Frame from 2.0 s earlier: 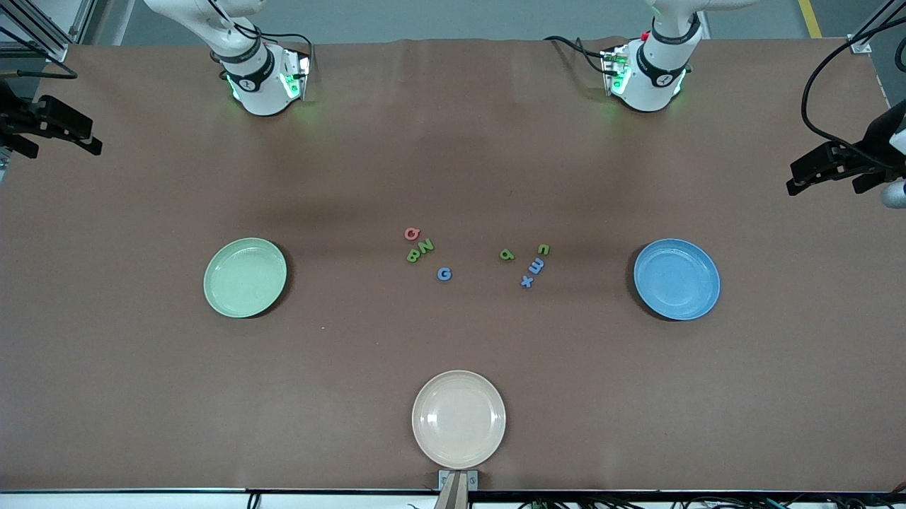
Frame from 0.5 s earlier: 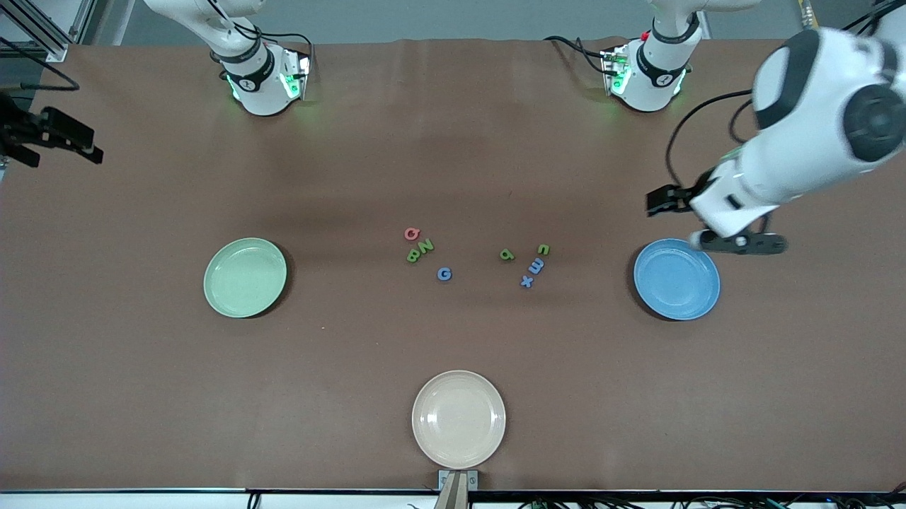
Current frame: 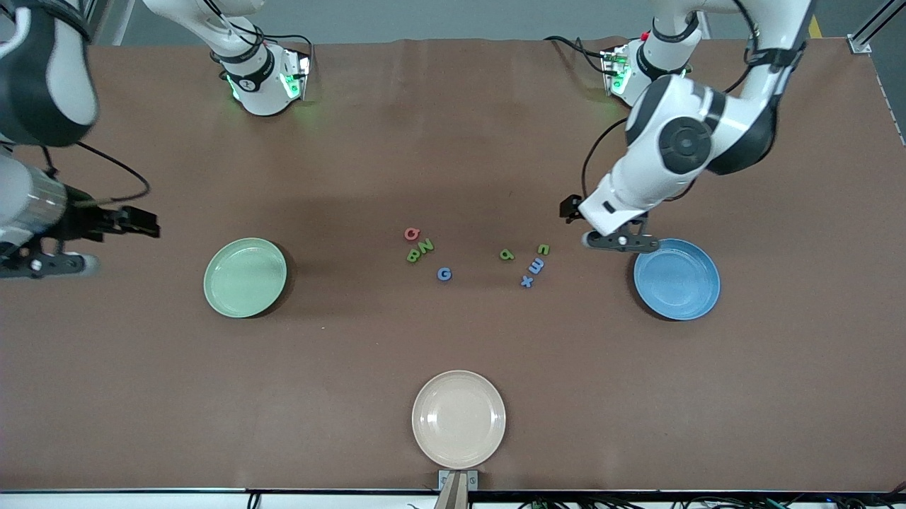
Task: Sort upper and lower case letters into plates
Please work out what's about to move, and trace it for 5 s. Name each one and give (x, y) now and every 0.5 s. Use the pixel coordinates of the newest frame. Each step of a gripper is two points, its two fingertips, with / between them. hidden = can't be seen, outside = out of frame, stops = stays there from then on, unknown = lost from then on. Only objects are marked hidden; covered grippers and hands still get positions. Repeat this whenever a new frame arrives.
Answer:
robot's left gripper: (571, 220)/(613, 224) (538, 228)/(576, 233) (530, 235)/(565, 241) (532, 241)/(560, 247) (532, 244)/(555, 249) (533, 246)/(551, 250) (536, 248)/(549, 251) (541, 253)/(550, 254) (586, 264)/(597, 264) (644, 272)/(655, 273) (679, 265)/(690, 266)
robot's right gripper: (101, 234)/(153, 230) (225, 244)/(273, 250) (341, 262)/(381, 273) (394, 263)/(427, 276) (416, 260)/(443, 274) (431, 264)/(454, 279) (436, 266)/(454, 278) (436, 269)/(450, 278) (437, 272)/(448, 278) (399, 281)/(411, 288) (300, 279)/(314, 283)

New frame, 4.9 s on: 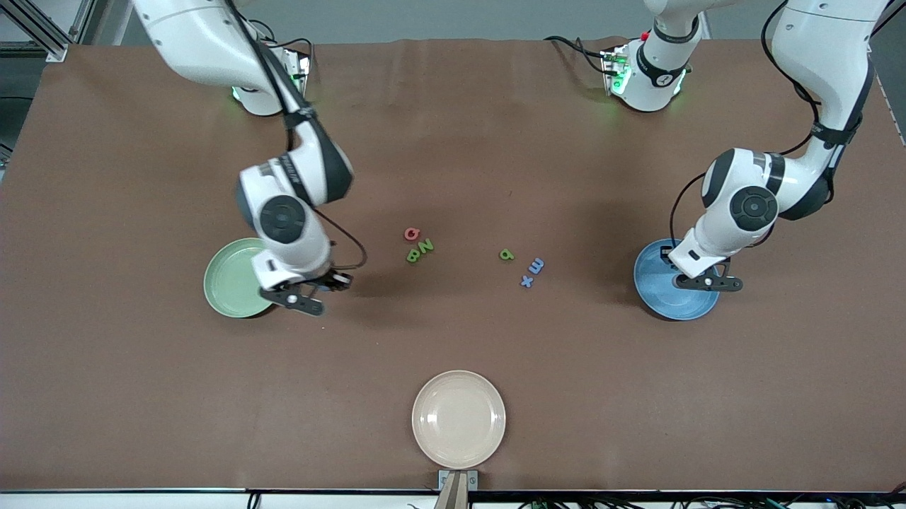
green letter B: (413, 256) (413, 256) (413, 256) (413, 256) (413, 256) hidden hidden hidden hidden (404, 259) (385, 265)
robot's left gripper: (674, 266)/(685, 266) (681, 269)/(692, 270) (677, 271)/(697, 274) (637, 273)/(677, 284) (561, 255)/(596, 274) (528, 252)/(559, 272) (522, 257)/(551, 277) (523, 260)/(543, 273) (525, 262)/(541, 273) (530, 266)/(539, 272) (554, 267)/(563, 272)
robot's right gripper: (319, 282)/(333, 287) (249, 270)/(262, 272) (243, 265)/(256, 266) (237, 262)/(270, 265) (307, 248)/(343, 259) (371, 241)/(404, 258) (391, 251)/(419, 265) (409, 249)/(429, 258) (411, 249)/(427, 257) (411, 253)/(422, 258) (398, 257)/(407, 261)

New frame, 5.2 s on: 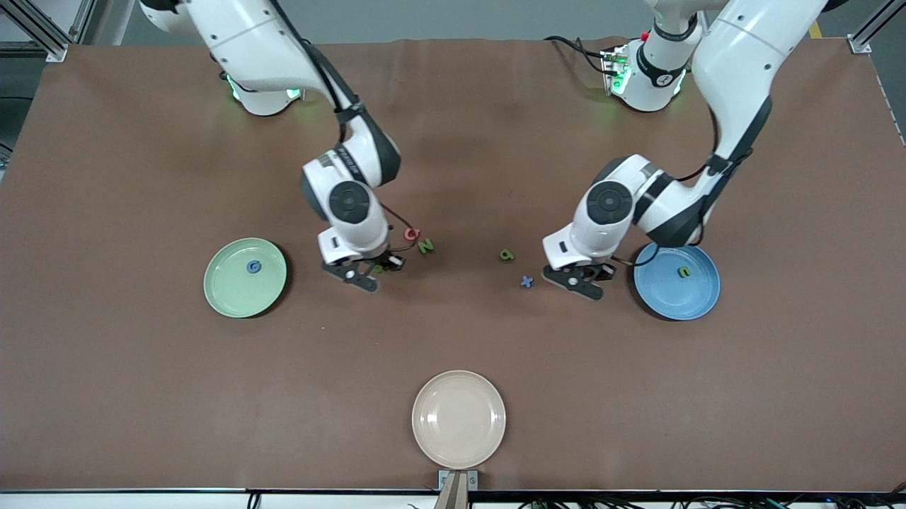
green letter B: (378, 267) (288, 273) (268, 273) stops
robot's left gripper: (573, 272)/(583, 277) (632, 273)/(643, 276) (668, 274)/(679, 277) (670, 270)/(680, 274) (658, 268)/(684, 279) (637, 272)/(677, 286) (575, 273)/(614, 283) (531, 276)/(568, 283) (515, 271)/(550, 279) (515, 271)/(543, 277) (515, 279)/(541, 285)
robot's right gripper: (375, 263)/(384, 267) (289, 268)/(300, 271) (264, 271)/(274, 273) (258, 271)/(274, 273) (249, 265)/(285, 271) (323, 247)/(358, 260) (368, 241)/(401, 255) (388, 233)/(421, 245) (396, 223)/(428, 233) (394, 218)/(426, 227) (395, 226)/(424, 234)

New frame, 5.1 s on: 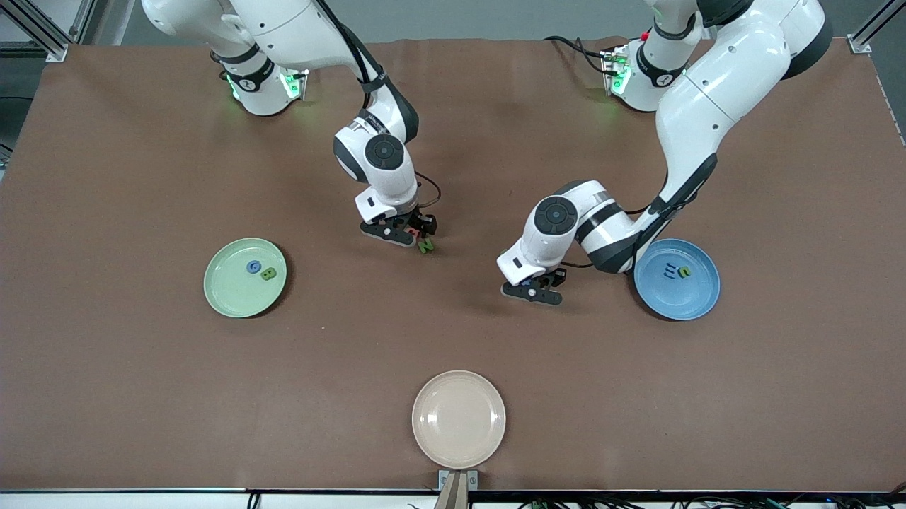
red letter Q: (412, 233) (412, 233) (412, 233) hidden hidden (365, 252) hidden hidden hidden hidden hidden
robot's left gripper: (516, 280)/(540, 285) (519, 283)/(535, 286) (522, 283)/(532, 285) (540, 281)/(550, 283) (607, 281)/(618, 283) (662, 285)/(673, 288) (678, 300)/(689, 303) (680, 299)/(691, 302) (666, 294)/(699, 304) (627, 279)/(668, 283) (548, 252)/(585, 244)
robot's right gripper: (396, 227)/(424, 235) (398, 228)/(423, 235) (399, 229)/(422, 236) (400, 233)/(419, 239) (400, 238)/(413, 242) (338, 254)/(353, 256) (233, 274)/(248, 273) (211, 273)/(225, 270) (220, 269)/(238, 266) (244, 264)/(280, 263) (327, 244)/(362, 253)

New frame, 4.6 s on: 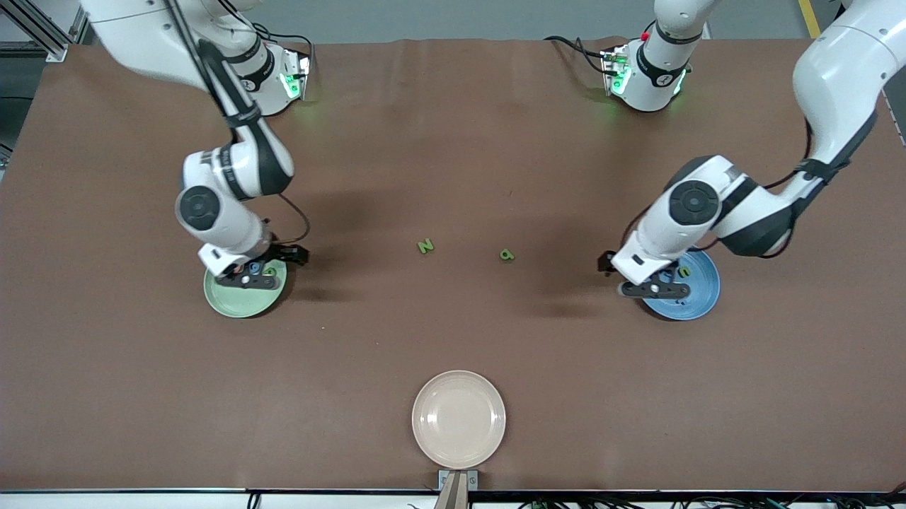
green letter N: (425, 246) (425, 246) (425, 246) (425, 246) hidden hidden (419, 247) (384, 258) (312, 273) (248, 285) (238, 287)
robot's left gripper: (608, 273)/(648, 274) (538, 250)/(573, 236) (508, 257)/(533, 232) (499, 264)/(523, 240) (501, 263)/(520, 242) (499, 263)/(516, 244) (501, 262)/(512, 250) (503, 260)/(509, 252) (526, 268)/(533, 260) (604, 267)/(613, 260) (650, 268)/(660, 264)
robot's right gripper: (264, 260)/(301, 262) (345, 238)/(379, 249) (387, 231)/(417, 247) (408, 232)/(435, 252) (416, 236)/(435, 260) (418, 235)/(433, 254) (424, 239)/(431, 249) (395, 250)/(404, 259) (309, 265)/(321, 272) (250, 278)/(262, 283) (234, 282)/(247, 286)

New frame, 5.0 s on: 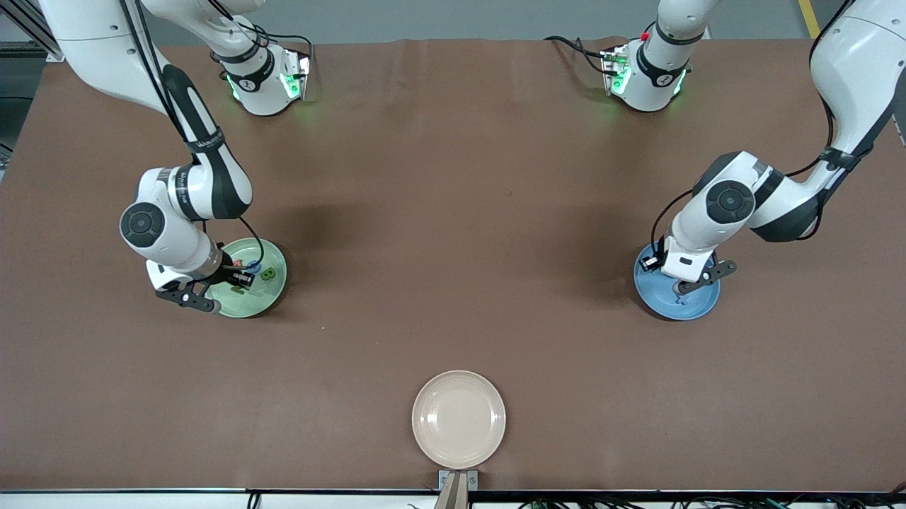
robot's left gripper: (652, 268)/(662, 264) (656, 268)/(666, 264) (653, 270)/(671, 263) (654, 280)/(687, 265) (657, 282)/(690, 266) (658, 278)/(694, 268) (658, 265)/(696, 259) (643, 264)/(681, 257) (648, 272)/(688, 263) (707, 252)/(753, 243) (737, 225)/(789, 217)
robot's right gripper: (234, 282)/(247, 286) (239, 282)/(252, 286) (233, 281)/(257, 287) (213, 289)/(249, 292) (159, 277)/(203, 277) (117, 248)/(166, 246) (82, 239)/(137, 238) (71, 238)/(125, 238) (53, 234)/(110, 234) (57, 229)/(113, 229) (61, 223)/(117, 222)

